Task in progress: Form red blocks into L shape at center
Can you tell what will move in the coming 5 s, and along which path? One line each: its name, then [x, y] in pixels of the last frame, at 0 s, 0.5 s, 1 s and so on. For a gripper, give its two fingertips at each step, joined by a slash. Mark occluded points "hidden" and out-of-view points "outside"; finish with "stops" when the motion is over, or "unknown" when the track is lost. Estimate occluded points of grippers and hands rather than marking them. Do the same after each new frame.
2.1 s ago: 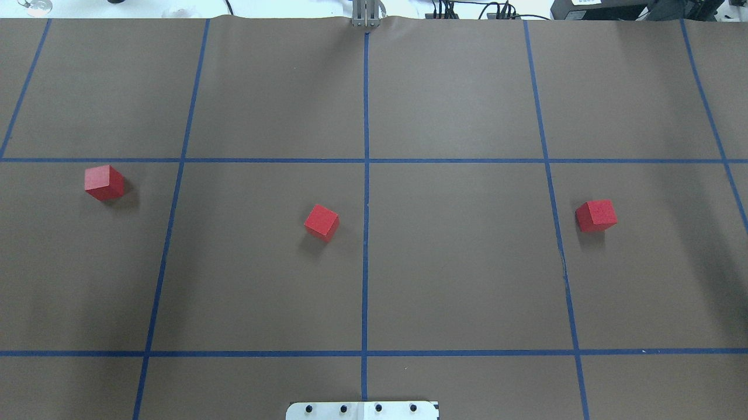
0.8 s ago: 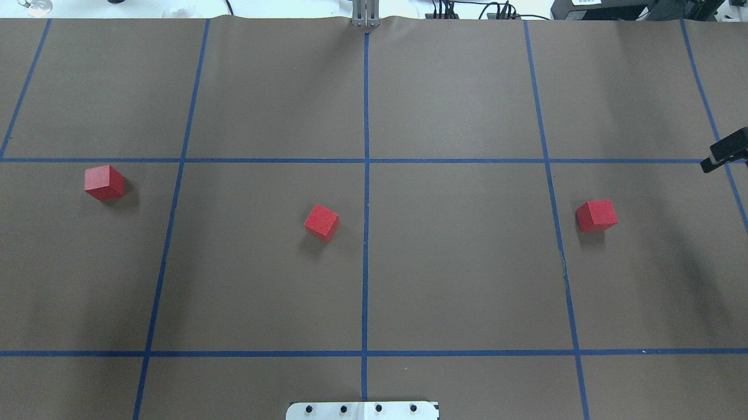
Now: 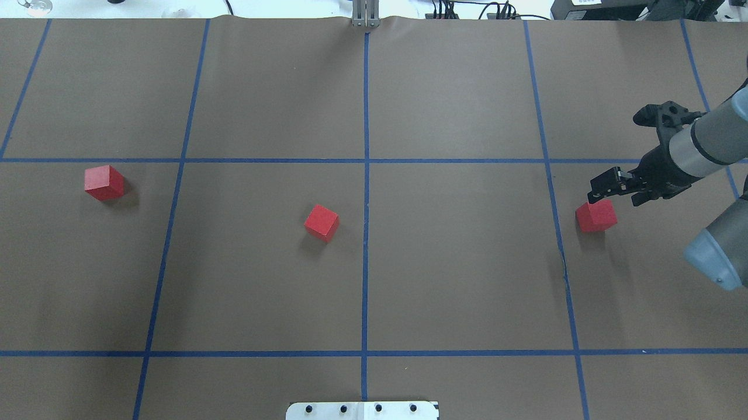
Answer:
red block: [596, 216] [596, 216] [596, 216] [576, 205] [513, 196] [429, 207] [376, 225] [361, 241] [367, 241] stops
robot's right gripper: [592, 200]/[632, 202] [581, 212]/[623, 212] [582, 220]/[621, 218] [579, 213]/[601, 212] [499, 194]/[523, 197] [412, 206]/[437, 211] [357, 220]/[382, 225] [350, 243]/[375, 248] [357, 241]/[382, 244] stops

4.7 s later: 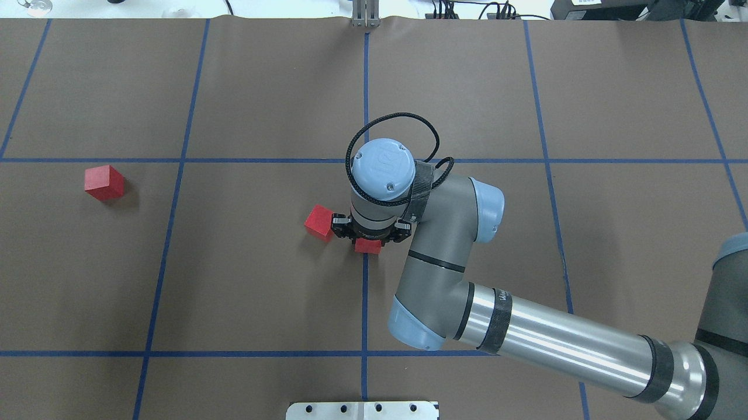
robot's right gripper: [358, 241]/[382, 242] [357, 240]/[382, 242] [356, 240]/[381, 242] [356, 241]/[380, 243] [355, 242]/[380, 243] [355, 242]/[380, 244] [355, 243]/[380, 244] [355, 243]/[380, 244] [355, 243]/[380, 243] [346, 240]/[387, 240] [366, 198]/[412, 203]

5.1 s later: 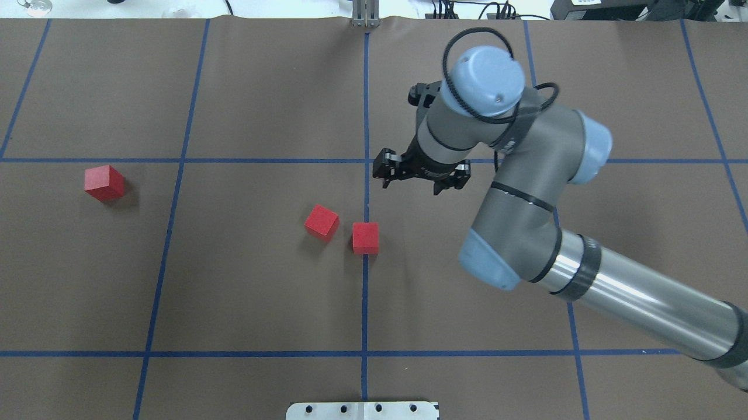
robot's left gripper: outside [116, 176]/[159, 147] [232, 224]/[271, 186] [271, 254]/[307, 217] [310, 238]/[342, 204] [310, 235]/[339, 200] [306, 231]/[332, 196] [303, 231]/[329, 197] [303, 233]/[329, 198] [307, 234]/[330, 202] [314, 228]/[328, 209]
robot's right gripper: [385, 187]/[431, 193] [500, 164]/[544, 167] [545, 163]/[589, 162] stops

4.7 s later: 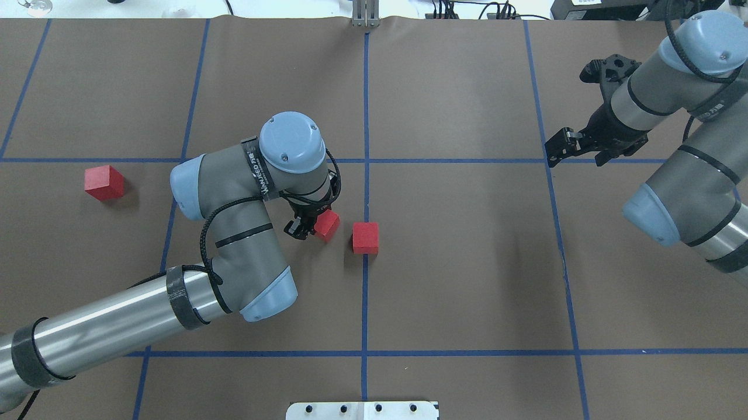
red block: [324, 223] [320, 204] [318, 186] [341, 182] [359, 200] [361, 207] [362, 209] stops
robot's left gripper: [311, 231]/[327, 209] [314, 220]/[331, 201] [304, 183]/[329, 177] [329, 176]/[354, 177] [350, 192]/[375, 194] [352, 201]/[377, 203] [351, 203]/[375, 205] [351, 206]/[376, 206] [353, 210]/[377, 210] stops

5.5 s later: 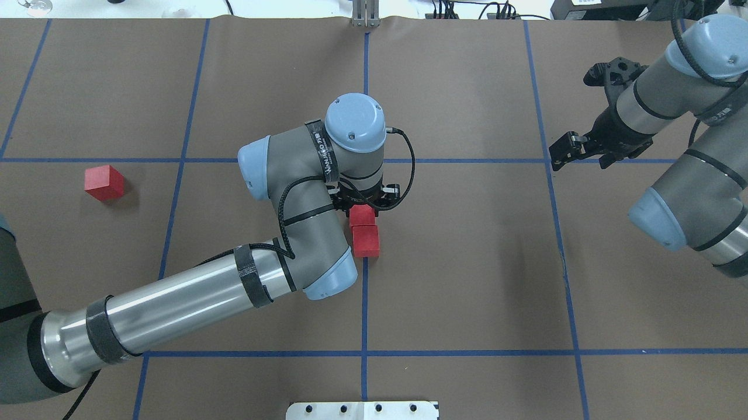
red block: [105, 182] [105, 182] [105, 182] [105, 182] [105, 182] [105, 182] [105, 182] [105, 182] [105, 182] [107, 180] [122, 173]
robot's left gripper: [350, 213]/[375, 213] [342, 212]/[382, 211] [340, 201]/[385, 199] [236, 192]/[281, 191] [103, 172]/[148, 173] [61, 171]/[105, 164] [69, 166]/[112, 156] [75, 166]/[115, 157] [84, 175]/[124, 165] [94, 181]/[121, 174] [111, 170]/[137, 163]

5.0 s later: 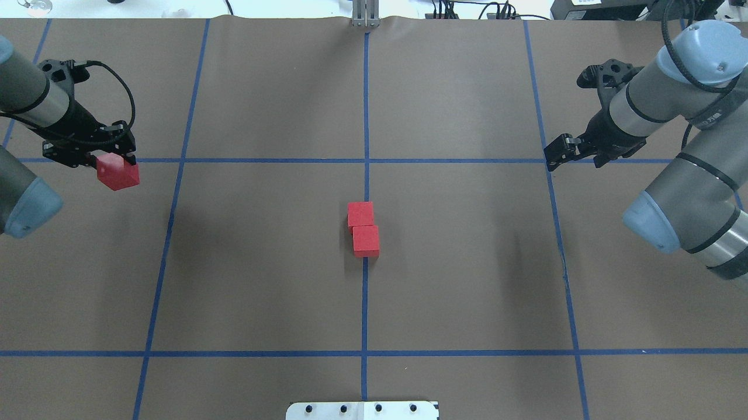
red block: [117, 170] [187, 202] [236, 207] [282, 209] [323, 211] [333, 211] stops
robot's left gripper: [109, 170]/[135, 163] [171, 202]/[196, 186] [278, 216]/[290, 193] [299, 219]/[303, 195] [316, 224]/[317, 200] [327, 224]/[327, 201] stops

